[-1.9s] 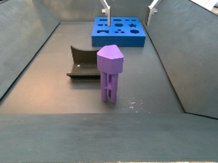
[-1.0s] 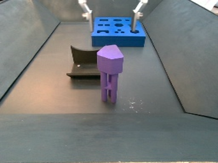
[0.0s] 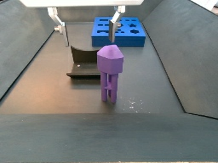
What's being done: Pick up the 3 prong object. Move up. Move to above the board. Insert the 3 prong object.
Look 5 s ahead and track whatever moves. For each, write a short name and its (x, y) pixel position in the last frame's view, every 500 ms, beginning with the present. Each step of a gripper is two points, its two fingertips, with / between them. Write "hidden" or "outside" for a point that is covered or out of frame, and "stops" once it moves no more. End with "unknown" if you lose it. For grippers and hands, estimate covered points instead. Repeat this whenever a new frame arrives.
purple three-prong object: (110, 69) (110, 69) (110, 69) (110, 69) (111, 69) (113, 69) (113, 66) (113, 53) (110, 29) (107, 10) (104, 3)
gripper: (70, 44)/(109, 40) (84, 47)/(121, 43) (90, 57)/(127, 53) (93, 65)/(127, 60) (100, 69)/(121, 65) (103, 68)/(118, 66) (103, 67)/(118, 65) (102, 52)/(119, 50) (99, 27)/(118, 27) outside outside

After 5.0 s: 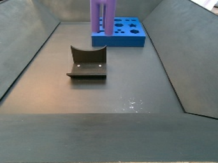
purple three-prong object: (104, 3) (112, 2) (116, 1) hidden hidden (120, 1) (119, 3) (119, 6) (122, 8) (123, 8) (122, 10)
gripper: outside outside outside outside outside outside outside outside (117, 3)/(125, 2) stops

